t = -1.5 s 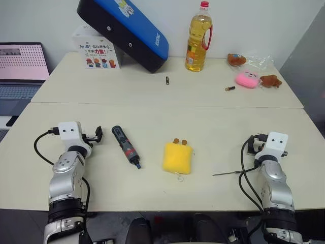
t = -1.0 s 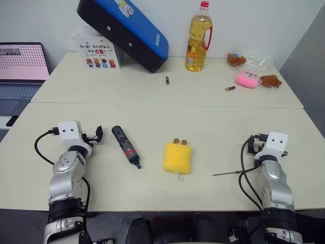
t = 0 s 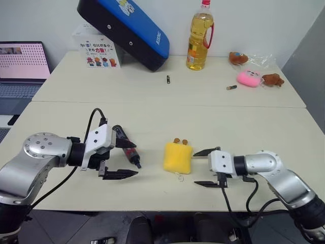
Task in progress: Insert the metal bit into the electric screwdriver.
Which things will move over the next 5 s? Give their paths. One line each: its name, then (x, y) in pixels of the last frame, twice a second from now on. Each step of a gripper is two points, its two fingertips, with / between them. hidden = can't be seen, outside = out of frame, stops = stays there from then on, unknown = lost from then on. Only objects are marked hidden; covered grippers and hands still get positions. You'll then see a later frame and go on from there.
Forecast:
yellow plush keychain: (178, 158) (176, 152) (174, 147) (173, 145) (203, 86) (243, 91) (244, 97) (246, 99) (248, 100) stops
left gripper: (137, 146)/(138, 172) (139, 145)/(141, 172) (141, 144)/(144, 171) (141, 141)/(144, 168) (153, 106)/(159, 133) (165, 102)/(170, 129) (156, 108)/(157, 135) (146, 121)/(137, 145) (141, 140)/(122, 158) (141, 152)/(121, 166) (141, 152)/(124, 164)
right gripper: (192, 156)/(194, 182) (187, 144)/(185, 170) (182, 133)/(176, 157) (184, 144)/(182, 151) (210, 93)/(208, 95) (244, 91)/(239, 94) (234, 96)/(223, 104) (208, 112)/(193, 128) (191, 142)/(178, 163) (190, 151)/(178, 173) (191, 155)/(180, 179)

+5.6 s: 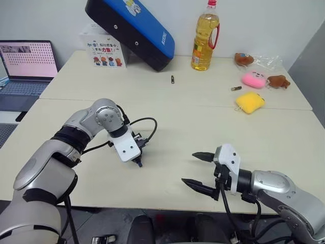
yellow plush keychain: (250, 102) (249, 102) (248, 102) (248, 102) (246, 102) (243, 102) (241, 102) (242, 101) (246, 101) stops
black electric screwdriver: (128, 144) (150, 132) (177, 119) (178, 121) (176, 122) (175, 122) (174, 122) (178, 119) (186, 114) (187, 107) (190, 104)
long metal bit: hidden hidden (230, 174) (230, 174) (229, 173) (227, 174) (218, 156) (210, 110) (210, 60) (210, 58) (205, 61)
left gripper: (138, 151)/(128, 158) (156, 129)/(154, 135) (177, 105)/(186, 110) (177, 106)/(187, 112) (175, 108)/(185, 114) (174, 108)/(184, 114) (172, 108)/(182, 114) (176, 105)/(187, 111) (184, 100)/(195, 105) (185, 94)/(197, 97) (188, 91)/(201, 94)
right gripper: (192, 155)/(181, 179) (204, 131)/(192, 151) (216, 103)/(201, 118) (220, 132)/(215, 151) (224, 160)/(229, 182) (221, 167)/(224, 177) (215, 154)/(215, 157) (210, 108)/(209, 110) (212, 57)/(210, 59) (211, 55)/(209, 56) (207, 58)/(205, 59)

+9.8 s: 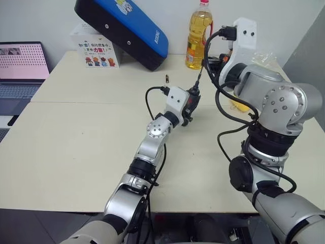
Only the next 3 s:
yellow plush keychain: (244, 101) (244, 101) (244, 100) (244, 100) (244, 97) (240, 96) (238, 96)
black electric screwdriver: (190, 104) (190, 105) (189, 104) (189, 103) (148, 110) (138, 124) (144, 131)
long metal bit: (204, 64) (205, 65) (203, 64) (202, 63) (163, 78) (166, 112) (178, 131)
left gripper: (188, 93)/(201, 96) (188, 94)/(200, 96) (187, 93)/(200, 96) (187, 92)/(199, 96) (153, 99)/(158, 107) (148, 116)/(146, 126) (154, 126)/(155, 139)
right gripper: (205, 60)/(203, 62) (205, 62)/(202, 63) (207, 54)/(203, 56) (210, 46)/(205, 49) (206, 97)/(197, 111) (205, 118)/(192, 138) (206, 116)/(191, 136)

